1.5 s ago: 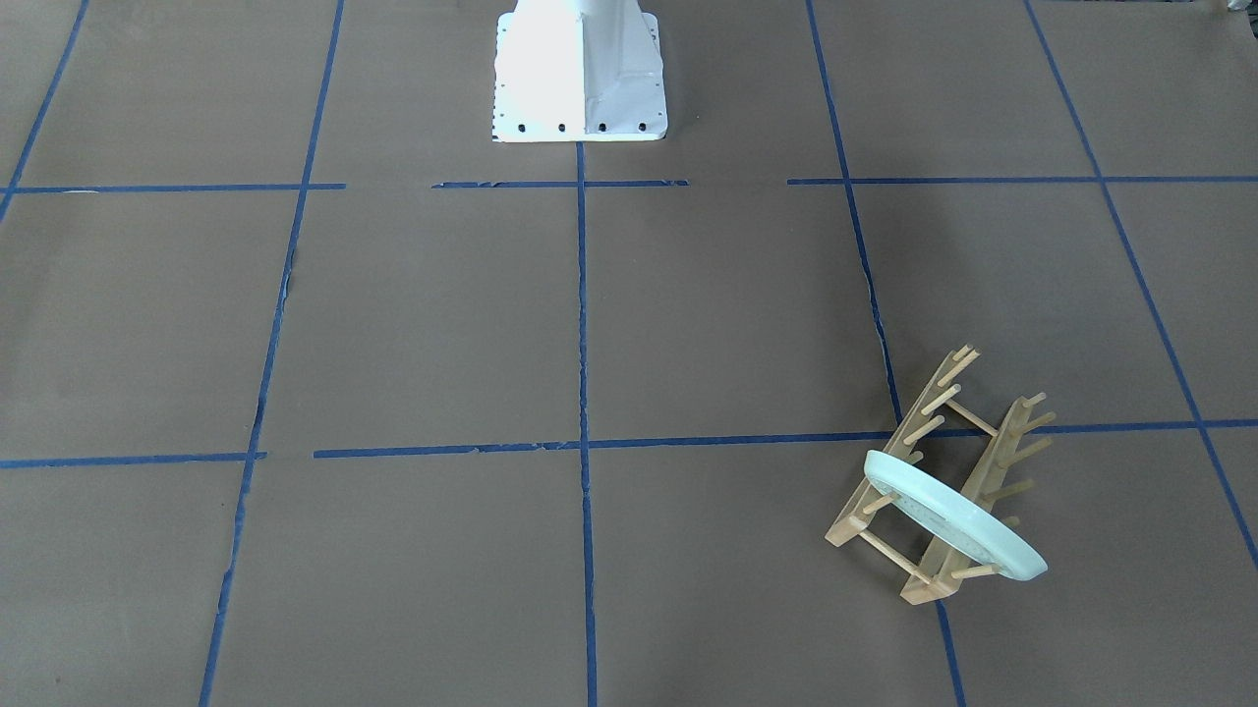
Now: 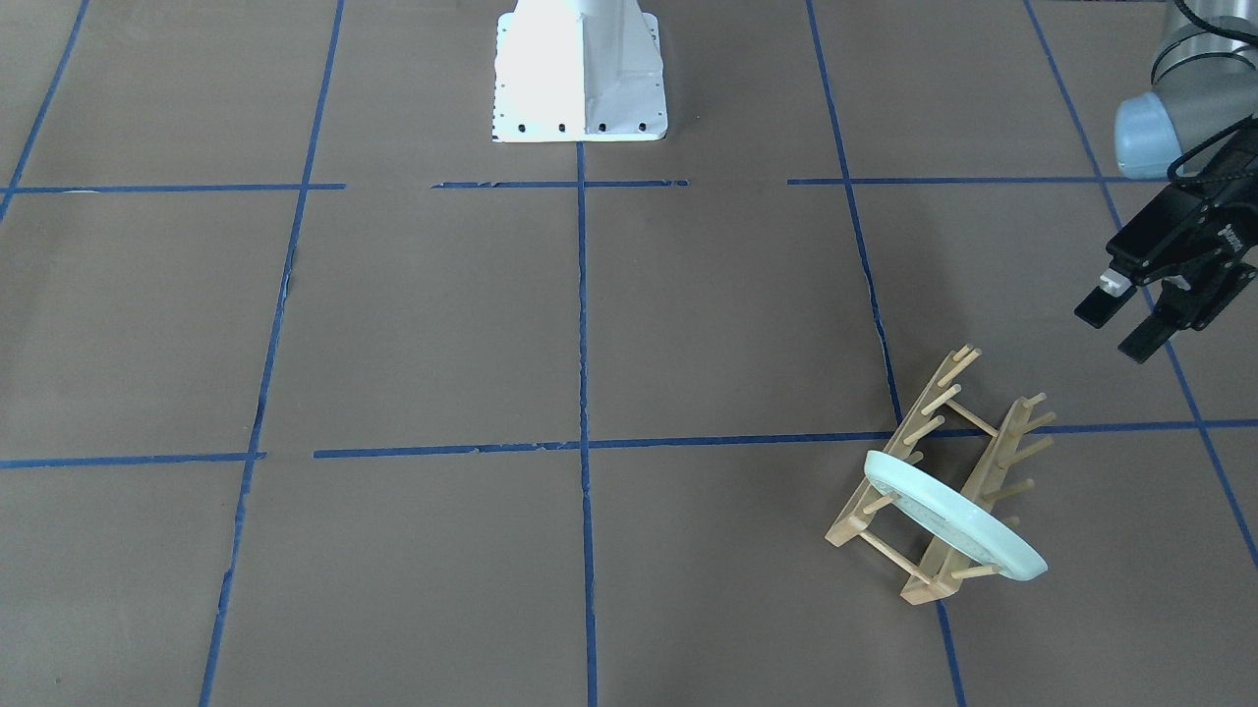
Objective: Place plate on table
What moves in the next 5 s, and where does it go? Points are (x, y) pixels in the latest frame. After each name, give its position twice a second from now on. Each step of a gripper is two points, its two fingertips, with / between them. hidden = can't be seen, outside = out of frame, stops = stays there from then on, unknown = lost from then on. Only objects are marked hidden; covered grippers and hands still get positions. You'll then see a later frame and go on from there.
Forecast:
light blue plate: (953, 517) (953, 517) (953, 517) (953, 517) (953, 517) (953, 517) (954, 517) (958, 515) (975, 503) (993, 490) (999, 472)
robot's left gripper: (1125, 358)/(1084, 325) (956, 426)/(942, 423) (954, 458)/(946, 470) (1011, 501)/(1013, 524) (1005, 509)/(1005, 533) (994, 517)/(995, 537) (991, 527)/(992, 536) (986, 526)/(987, 534) (974, 523)/(974, 530) (985, 521)/(985, 522) (1029, 468)/(1029, 469)

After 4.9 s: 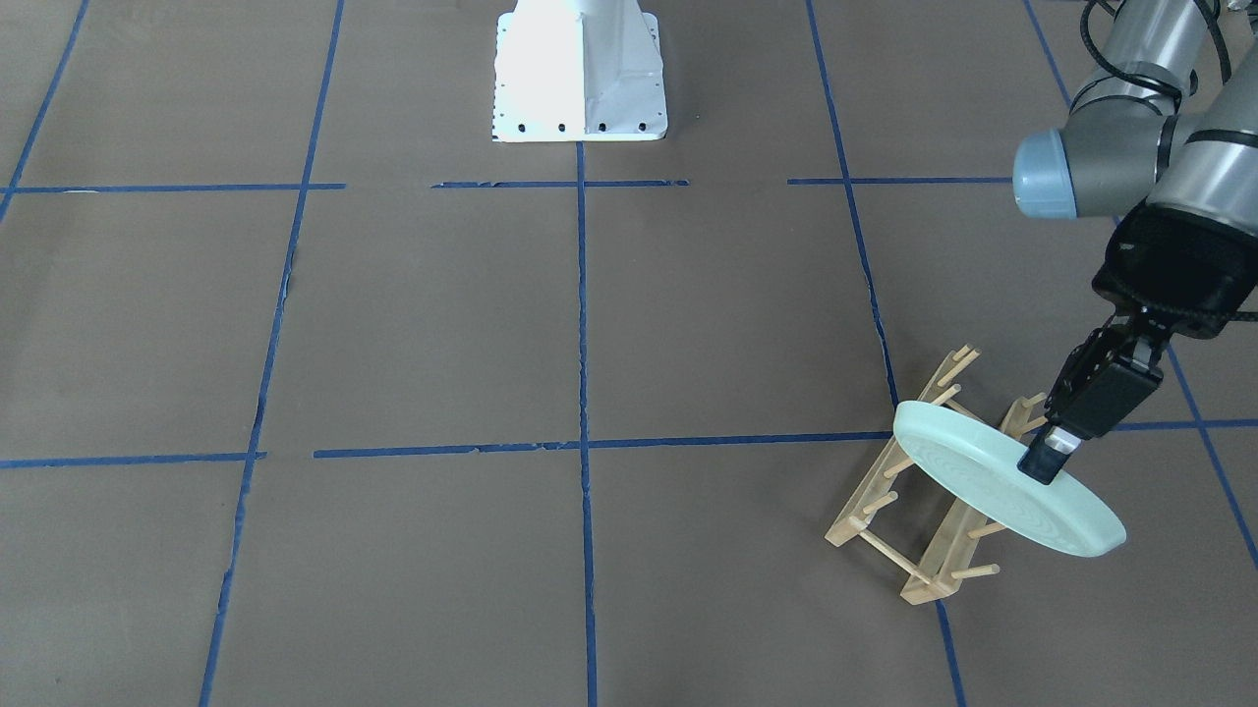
light blue plate: (1008, 479) (913, 413) (818, 348) (766, 313) (754, 308) (743, 302) stops
robot's left gripper: (1033, 478)/(1033, 479) (882, 393)/(882, 393) (736, 359)/(735, 360) (725, 305)/(723, 305) (708, 296)/(706, 297) (721, 294)/(676, 309) (809, 296)/(734, 301) (1124, 317)/(1031, 312) outside outside outside

